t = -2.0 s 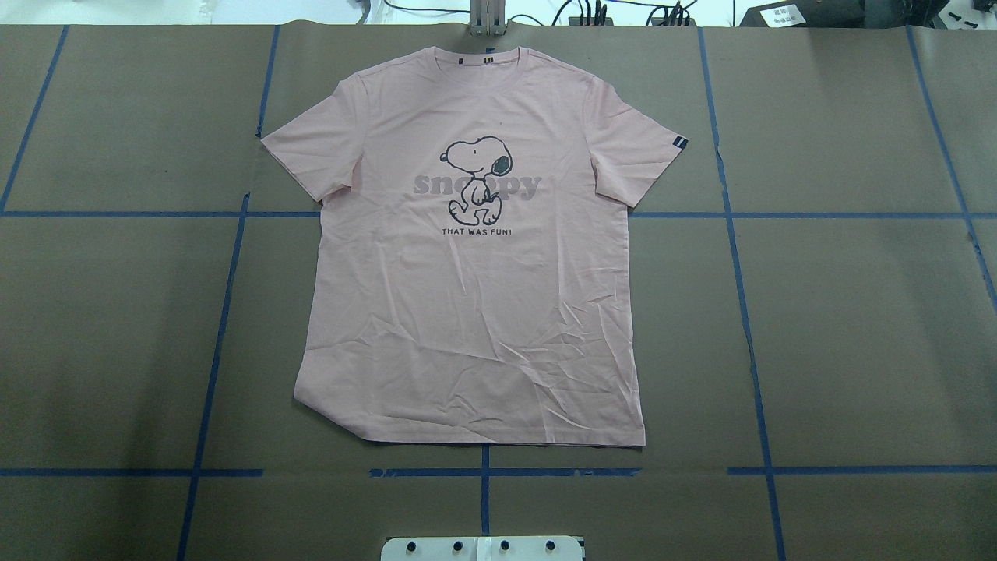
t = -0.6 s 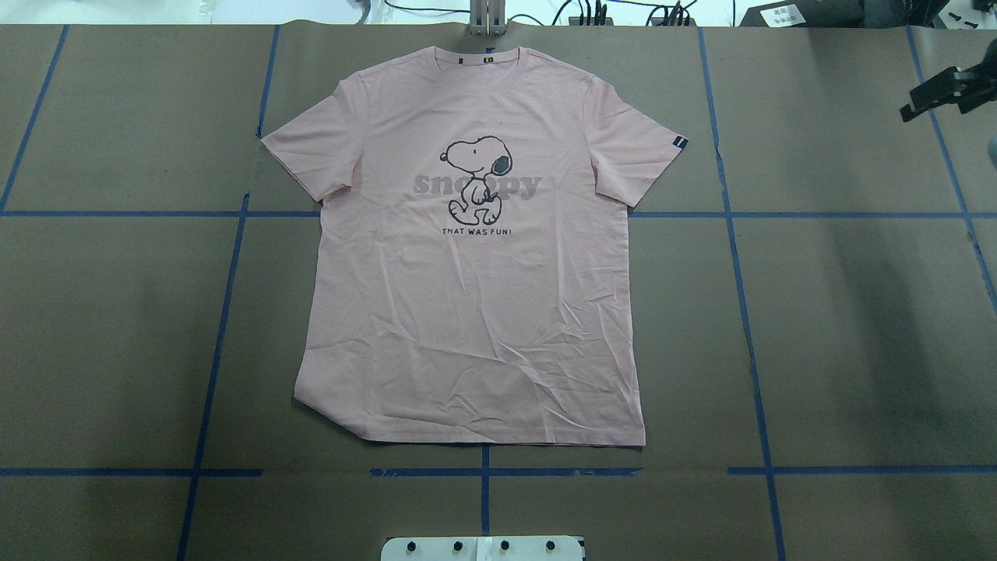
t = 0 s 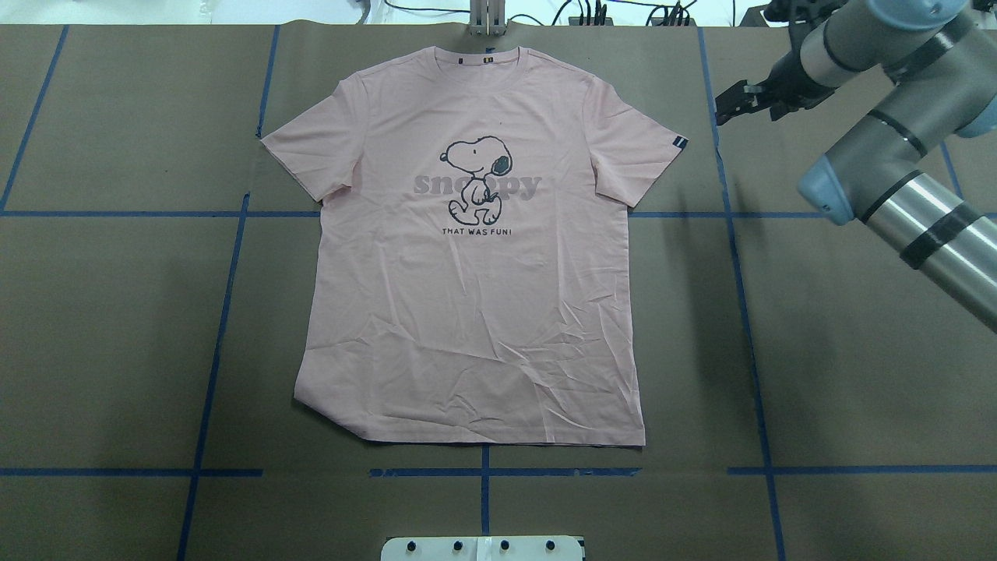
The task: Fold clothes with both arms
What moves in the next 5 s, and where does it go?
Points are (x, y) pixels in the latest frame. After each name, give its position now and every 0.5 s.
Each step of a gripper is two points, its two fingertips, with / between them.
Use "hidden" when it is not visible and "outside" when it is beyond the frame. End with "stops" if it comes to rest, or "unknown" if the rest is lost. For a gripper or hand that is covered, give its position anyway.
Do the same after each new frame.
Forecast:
robot's left gripper: outside outside outside outside outside outside outside outside outside outside outside/(3, 103)
robot's right gripper: (718, 119)/(769, 115) (664, 120)/(713, 118) (655, 136)/(703, 132) (657, 140)/(701, 137) (666, 142)/(689, 140) (671, 135)/(672, 134) (630, 116)/(631, 116) (562, 109)/(563, 109) (537, 114)/(540, 114) (505, 112)/(547, 110) (556, 100)/(610, 105)

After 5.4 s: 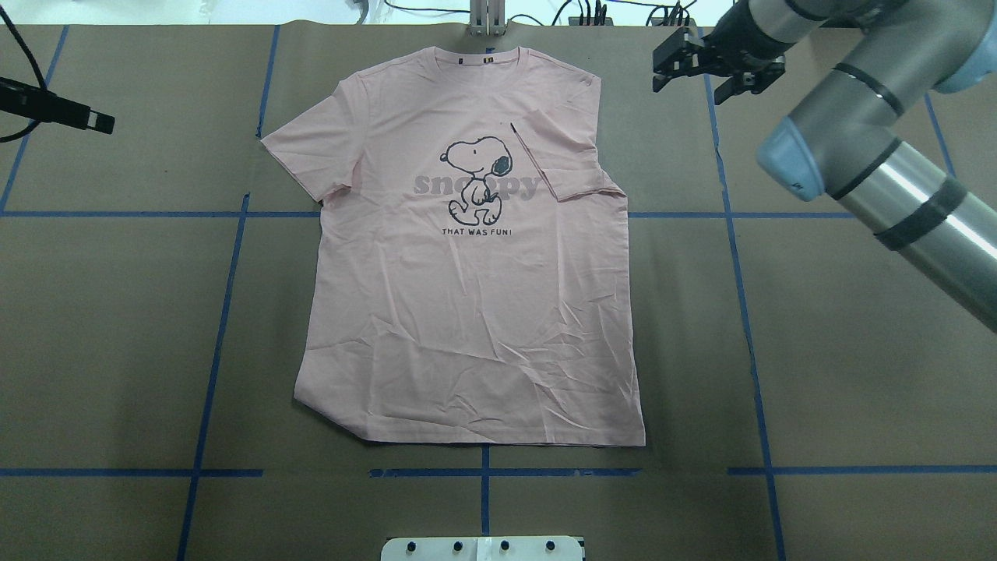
robot's left gripper: (69, 111)/(115, 125) (195, 106)/(246, 112) (247, 109)/(299, 113) (248, 127)/(297, 131) (248, 132)/(295, 135) (258, 138)/(291, 140) (271, 141)/(286, 142) (287, 133)/(287, 133) (359, 107)/(360, 107) (409, 100)/(409, 99) (417, 110)/(434, 105)
robot's right gripper: (659, 88)/(715, 99) (716, 111)/(772, 120) (724, 130)/(780, 134) (711, 145)/(766, 147) (708, 147)/(762, 149) (704, 150)/(759, 151) (704, 150)/(759, 151) (706, 152)/(761, 153) (708, 154)/(762, 156) (703, 158)/(757, 159) (699, 162)/(753, 163)

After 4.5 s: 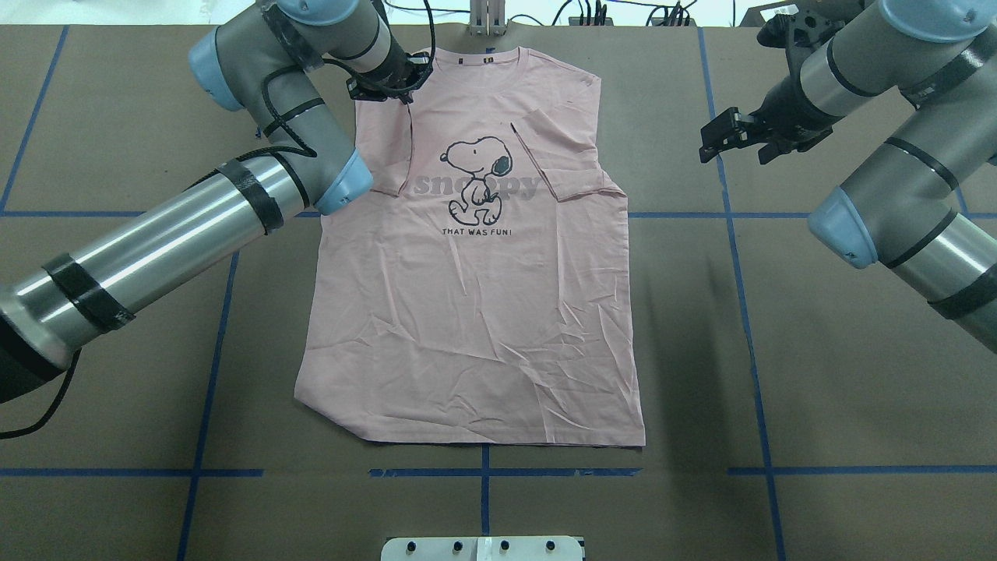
robot's left gripper: (408, 99)/(408, 99) (419, 110)/(432, 106) (381, 125)/(431, 110) (336, 196)/(392, 190) (289, 237)/(348, 233) (290, 238)/(349, 234) (290, 238)/(349, 234) stops
robot's right gripper: (703, 158)/(757, 159) (699, 162)/(753, 162) (694, 166)/(749, 167) (664, 231)/(722, 241) (621, 357)/(680, 372) (614, 416)/(674, 427) (612, 432)/(669, 441) (610, 422)/(661, 431) (612, 424)/(663, 433) (612, 429)/(652, 436) (627, 431)/(628, 432)

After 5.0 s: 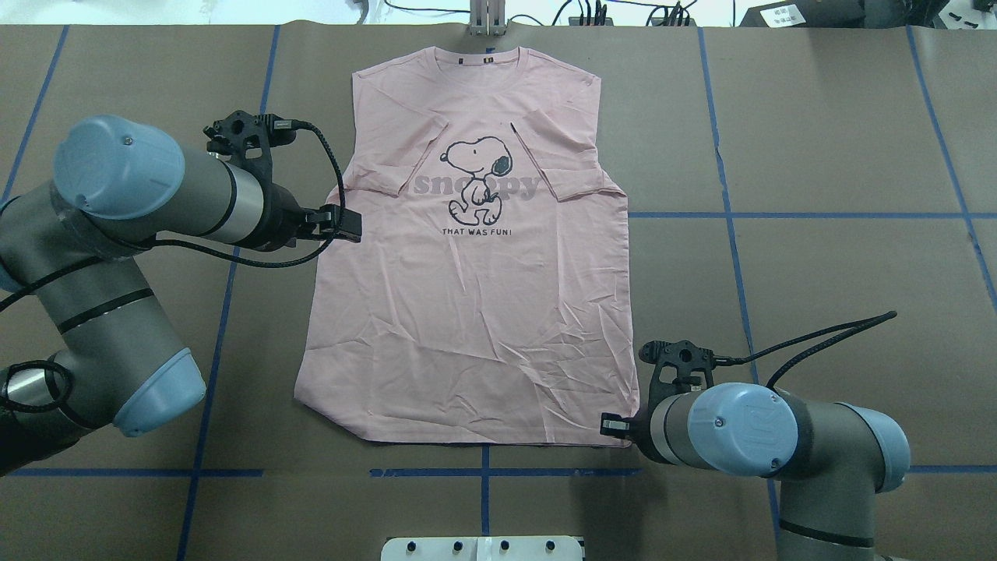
pink Snoopy T-shirt: (474, 257) (473, 257) (473, 256) (472, 256) (472, 256) (472, 256) (469, 257) (469, 258) (463, 298) (461, 341) (460, 328)
robot's left gripper: (298, 238)/(357, 235) (298, 277)/(356, 261) (318, 396)/(374, 365) (296, 419)/(347, 388) (286, 424)/(335, 394) (291, 424)/(336, 397) (315, 411)/(321, 407) (325, 401)/(326, 401) (317, 428)/(319, 427) (299, 524)/(300, 523) (290, 473)/(292, 473)
robot's right gripper: (627, 431)/(628, 432) (609, 415)/(610, 415) (601, 404)/(603, 404) (602, 403)/(603, 403) (603, 399)/(605, 400) (606, 393)/(607, 393) (611, 391)/(612, 391) (614, 389)/(615, 389) (645, 406)/(647, 407) (689, 457)/(691, 457) (654, 380)/(656, 380)

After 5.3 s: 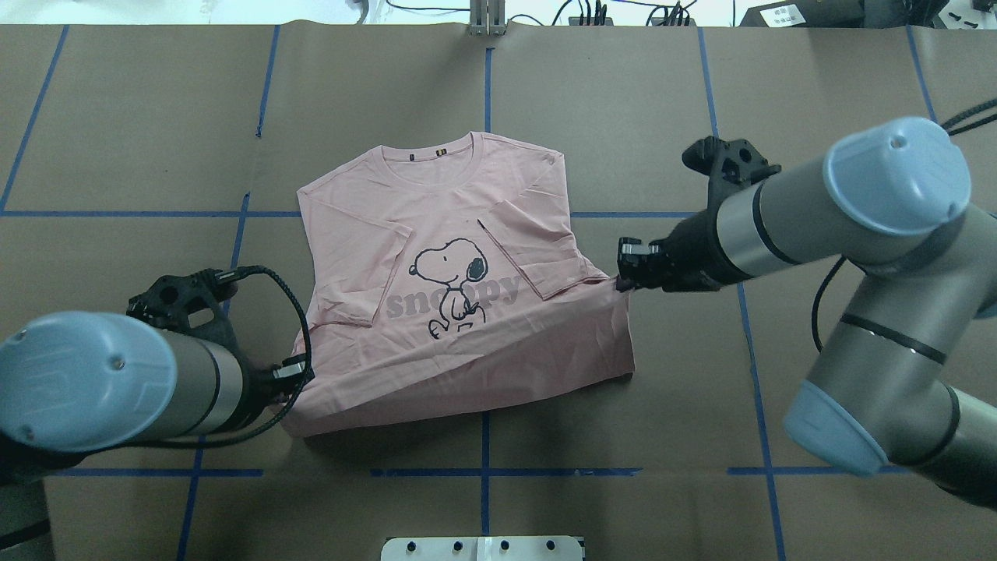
pink Snoopy T-shirt: (458, 287) (449, 266) (449, 249) (452, 239) stops
robot's left gripper: (282, 395)/(283, 394) (291, 275)/(293, 275) (297, 214)/(298, 213) (294, 188)/(295, 188) (299, 180)/(300, 180) (303, 181)/(304, 181) (297, 183)/(313, 179) (288, 186)/(339, 172) (296, 182)/(356, 165) (299, 186)/(361, 167) (305, 194)/(366, 174)
robot's right gripper: (620, 285)/(622, 285) (570, 162)/(572, 162) (575, 130)/(577, 130) (583, 111)/(584, 111) (569, 118)/(570, 119) (572, 149)/(573, 150) (573, 146)/(575, 147) (556, 136)/(596, 149) (565, 195)/(618, 211) (571, 257)/(626, 271) (579, 269)/(627, 281)

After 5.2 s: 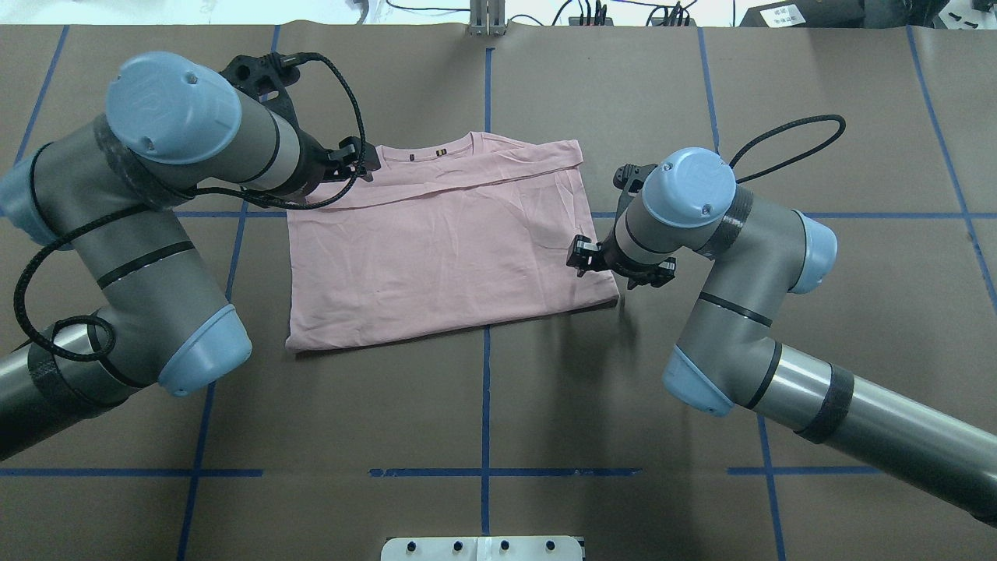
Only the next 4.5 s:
pink Snoopy T-shirt: (452, 242) (452, 242) (452, 242) (467, 250) (514, 289) (583, 369) (594, 388) stops
robot's left gripper: (306, 195)/(367, 174) (308, 193)/(369, 173) (310, 192)/(372, 171) (311, 191)/(373, 171) (313, 191)/(375, 170) (317, 194)/(379, 174) (342, 235)/(404, 217) (386, 360)/(445, 335) (392, 417)/(447, 388) (390, 426)/(443, 398)
robot's right gripper: (581, 272)/(628, 283) (585, 286)/(627, 296) (604, 295)/(612, 296) (619, 295)/(621, 296) (678, 359)/(680, 359) (738, 502)/(739, 502) (719, 517)/(758, 522) (663, 412)/(733, 428) (656, 360)/(724, 381) (656, 354)/(724, 375)

